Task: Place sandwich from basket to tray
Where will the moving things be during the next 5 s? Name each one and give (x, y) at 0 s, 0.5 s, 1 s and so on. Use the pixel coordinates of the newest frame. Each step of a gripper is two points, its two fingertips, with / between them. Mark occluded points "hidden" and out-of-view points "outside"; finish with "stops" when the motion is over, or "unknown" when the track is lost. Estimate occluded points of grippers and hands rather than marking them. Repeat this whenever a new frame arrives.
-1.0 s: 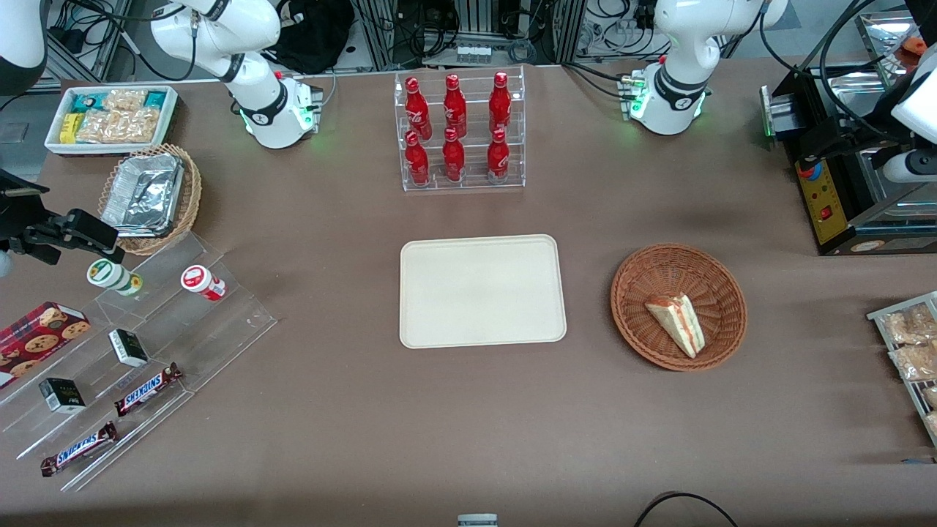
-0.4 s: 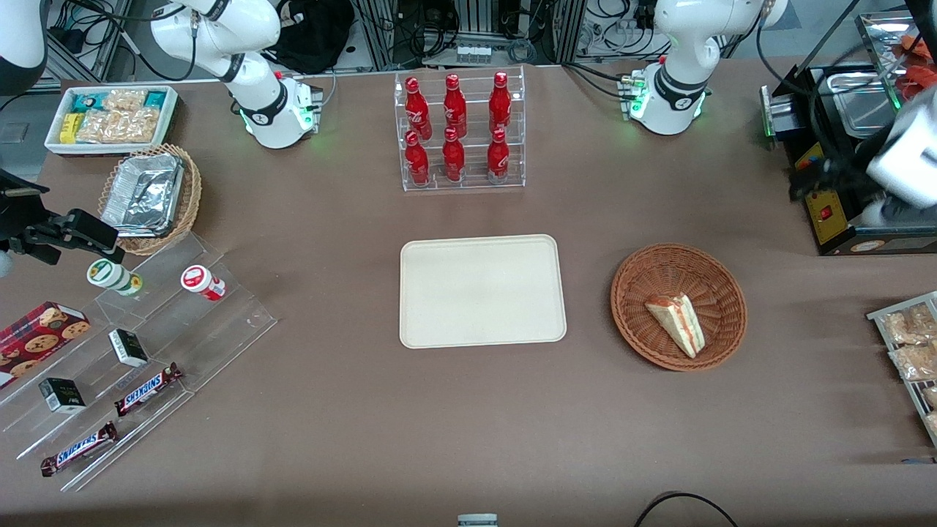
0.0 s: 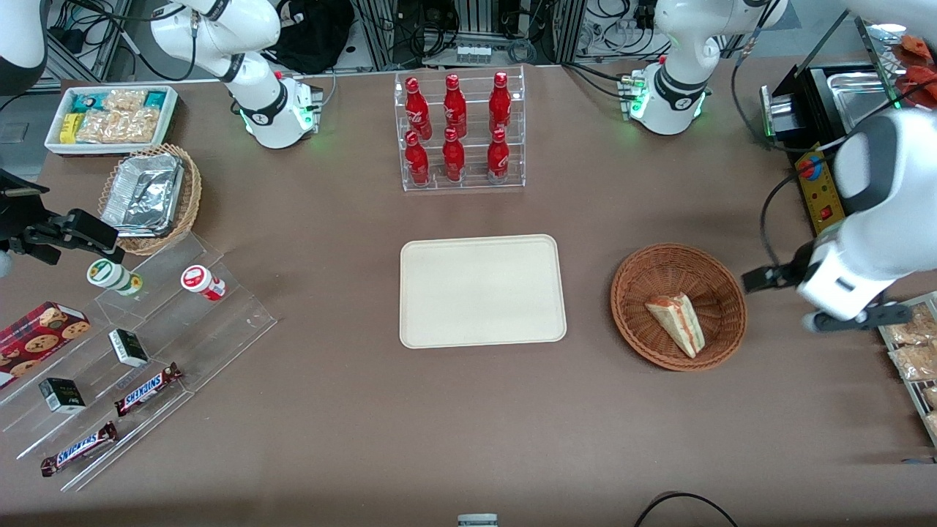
triangular sandwich: (676, 322) (676, 322) (677, 323) (677, 324) (680, 324) (695, 318) (632, 302) (566, 292) (496, 289) (482, 288) (477, 288)
gripper: (745, 291)/(796, 284) (696, 322)/(731, 300) (675, 316)/(708, 293) (667, 322)/(698, 300) (673, 321)/(686, 312) (703, 310)/(712, 304) (651, 287)/(658, 284) (551, 270)/(558, 269) (488, 272)/(494, 271) (475, 276)/(482, 276) (467, 276)/(491, 276)

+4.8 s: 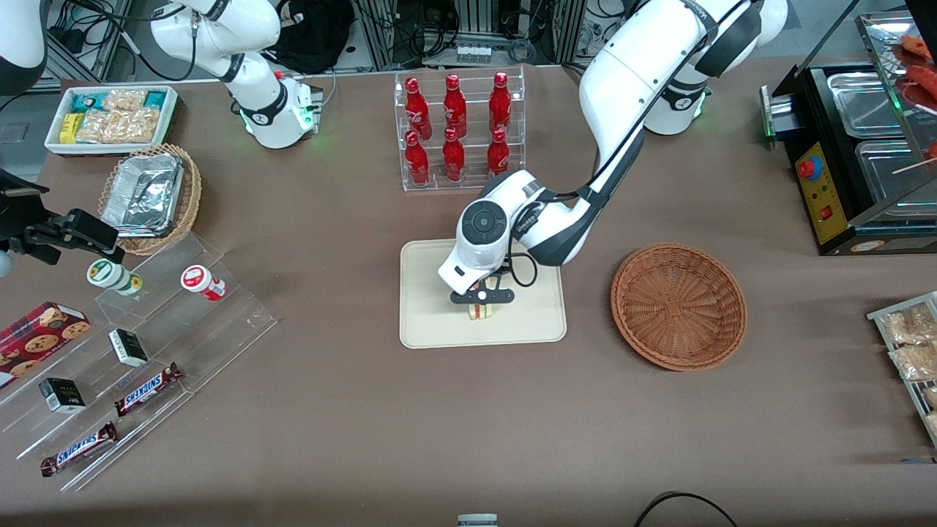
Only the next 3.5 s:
gripper: (473, 276)/(485, 276) (462, 270)/(501, 268) (511, 258)/(558, 245) (619, 244)/(668, 220) (706, 205)/(763, 186) (761, 159)/(824, 149) (790, 146)/(854, 139) (787, 160)/(852, 155)

